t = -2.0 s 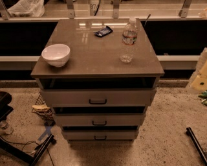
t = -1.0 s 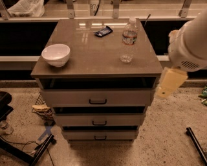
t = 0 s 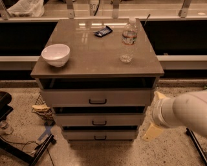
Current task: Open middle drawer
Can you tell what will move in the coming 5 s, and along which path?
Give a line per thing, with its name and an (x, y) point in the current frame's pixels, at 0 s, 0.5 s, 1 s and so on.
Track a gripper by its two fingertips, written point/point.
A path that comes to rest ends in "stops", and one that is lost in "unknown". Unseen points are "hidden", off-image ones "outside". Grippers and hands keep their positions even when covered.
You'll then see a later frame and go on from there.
robot gripper: (156, 92)/(144, 139) (149, 97)/(137, 141) (148, 95)/(135, 138) (141, 100)/(133, 142) (137, 105)/(134, 144) (137, 106)/(138, 144) (141, 106)/(145, 145) (134, 110)/(140, 149) (124, 115)/(132, 153) (113, 119)/(121, 157) (108, 121)/(116, 159)

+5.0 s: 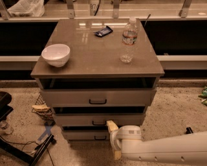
gray drawer with black handle: (99, 117) (99, 117) (99, 117) (99, 117) (99, 117) (99, 117) (99, 117) (99, 118) (99, 121) (99, 123) (99, 125)
robot gripper: (108, 121)/(116, 159) (105, 122)/(112, 159) (100, 122)/(106, 156) (96, 122)/(101, 151) (96, 122)/(99, 141) (95, 122)/(98, 130) (95, 123)/(97, 126) (95, 124)/(97, 128) (96, 129)/(98, 132) (96, 133)/(98, 136) (97, 136)/(99, 139)

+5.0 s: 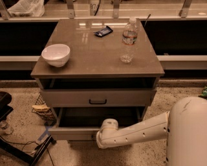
robot gripper: (97, 136)/(99, 139) (101, 137)/(102, 140) (101, 140)/(102, 143) stops

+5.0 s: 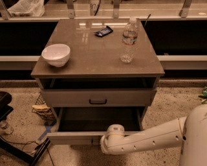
robot gripper: (102, 141)/(103, 144) (101, 140)/(103, 148) (101, 139)/(106, 160) (103, 136)/(107, 150) (108, 135)/(109, 139) (113, 131)/(114, 135) (118, 127)/(119, 130) (123, 120)/(124, 124) (122, 114)/(123, 118) (122, 114)/(123, 118) (123, 119)/(124, 123)

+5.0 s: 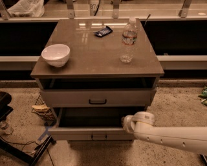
gray drawer with black handle: (99, 125) (99, 128) (99, 132) (99, 132) (99, 132) (99, 134) (98, 138) (98, 141) (98, 147) stops
robot gripper: (123, 119)/(124, 123) (125, 124)/(126, 128) (131, 132)/(131, 136) (129, 132)/(130, 136) (124, 131)/(124, 134) (124, 137)/(125, 140) (125, 139)/(125, 143) (126, 148)/(127, 151) (126, 158)/(127, 161) (126, 157)/(127, 164) (127, 150)/(130, 165)

